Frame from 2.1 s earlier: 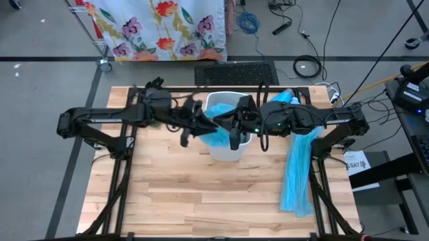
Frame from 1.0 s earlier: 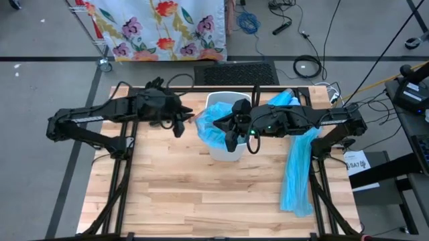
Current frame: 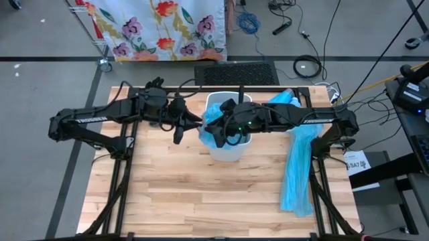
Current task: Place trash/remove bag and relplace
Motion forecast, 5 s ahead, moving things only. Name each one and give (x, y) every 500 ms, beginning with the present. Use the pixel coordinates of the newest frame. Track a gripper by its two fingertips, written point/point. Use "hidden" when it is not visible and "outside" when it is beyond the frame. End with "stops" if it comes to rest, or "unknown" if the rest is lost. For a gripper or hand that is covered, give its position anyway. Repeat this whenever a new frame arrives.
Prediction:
robot's right gripper: (206, 128)/(208, 126) (201, 126)/(204, 124) (200, 121)/(200, 121) (203, 118)/(203, 118) (221, 125)/(223, 123) (217, 128)/(219, 126) (199, 127)/(200, 125) (197, 128)/(199, 127) (197, 131)/(198, 129) (193, 131)/(195, 129) (191, 125)/(192, 123)

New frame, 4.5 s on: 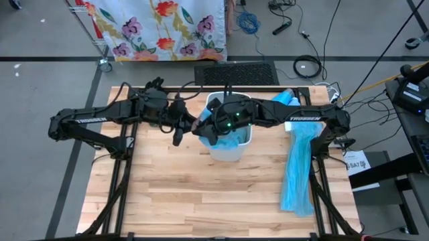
robot's left gripper: (202, 123)/(202, 127) (202, 123)/(202, 127) (202, 123)/(202, 127) (200, 119)/(200, 124) (190, 109)/(191, 113) (195, 111)/(196, 115) (203, 113)/(203, 117) (203, 115)/(203, 119) (203, 117)/(203, 120) (203, 120)/(203, 124) (203, 120)/(203, 124)
robot's right gripper: (193, 131)/(195, 129) (191, 125)/(192, 123) (188, 120)/(188, 120) (194, 111)/(194, 111) (214, 115)/(214, 115) (216, 121)/(216, 121) (221, 123)/(222, 120) (234, 131)/(236, 129) (226, 133)/(228, 130) (224, 126)/(226, 122) (226, 137)/(228, 133)

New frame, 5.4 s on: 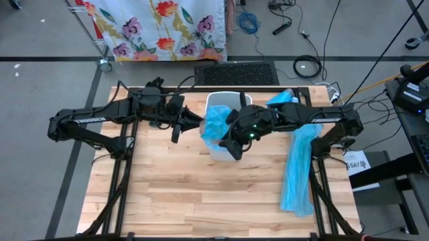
robot's right gripper: (220, 145)/(222, 142) (212, 119)/(212, 119) (208, 131)/(209, 129) (202, 133)/(205, 128) (205, 130)/(209, 125) (199, 129)/(202, 124) (195, 120)/(195, 120) (202, 105)/(202, 105) (224, 122)/(224, 122) (242, 133)/(243, 131) (249, 145)/(251, 140)

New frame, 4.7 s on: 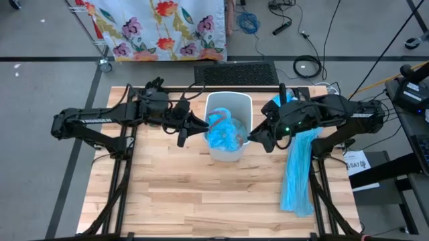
crumpled blue drawstring trash bag: (225, 131) (224, 131) (223, 129) (222, 127) (222, 127) (224, 127) (225, 127) (225, 126) (225, 125) (224, 124) (223, 122)
robot's right gripper: (248, 138)/(250, 135) (243, 145)/(246, 140) (227, 134)/(227, 133) (218, 104)/(218, 104) (210, 126)/(210, 124) (197, 130)/(197, 126) (194, 128)/(195, 123) (197, 129)/(197, 121) (196, 128)/(196, 121) (197, 122)/(197, 122) (215, 99)/(215, 99)

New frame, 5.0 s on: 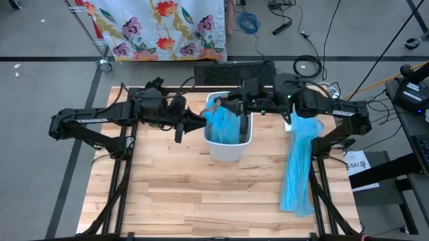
crumpled blue drawstring trash bag: (223, 122) (228, 111) (247, 99) (276, 85) (305, 72) (273, 82) (255, 86) (255, 103) (255, 110) stops
robot's left gripper: (207, 122)/(207, 125) (193, 116)/(193, 120) (185, 120)/(185, 124) (184, 120)/(184, 124) (184, 112)/(185, 116) (183, 107)/(185, 110) (182, 102)/(184, 105) (180, 105)/(182, 108) (182, 108)/(184, 111) stops
robot's right gripper: (215, 99)/(215, 99) (221, 73)/(221, 73) (250, 28)/(250, 28) outside outside (290, 18)/(290, 18) (263, 48)/(263, 48) (259, 83)/(259, 83) (257, 114)/(257, 114) (254, 99)/(256, 99) (267, 96)/(273, 94)

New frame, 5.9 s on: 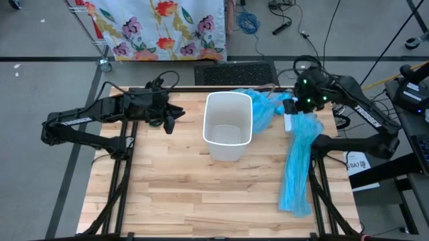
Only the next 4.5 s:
long flat blue trash bag: (300, 163) (299, 164) (298, 164) (298, 164) (298, 164) (292, 146) (282, 115) (268, 98) (252, 84) (236, 70)
robot's left gripper: (183, 109)/(185, 112) (181, 111)/(183, 115) (181, 112)/(183, 115) (181, 112)/(183, 116) (181, 114)/(183, 117) (182, 117)/(184, 121) (182, 117)/(184, 120) (187, 119)/(189, 123) (192, 117)/(194, 121) (192, 121)/(194, 124)
robot's right gripper: (285, 112)/(291, 111) (292, 130)/(299, 130) (291, 135)/(302, 136) (295, 128)/(310, 127) (296, 131)/(310, 130) (305, 130)/(305, 130) (288, 95)/(288, 95) (295, 33)/(295, 33) (264, 15)/(264, 15) (245, 36)/(245, 36)

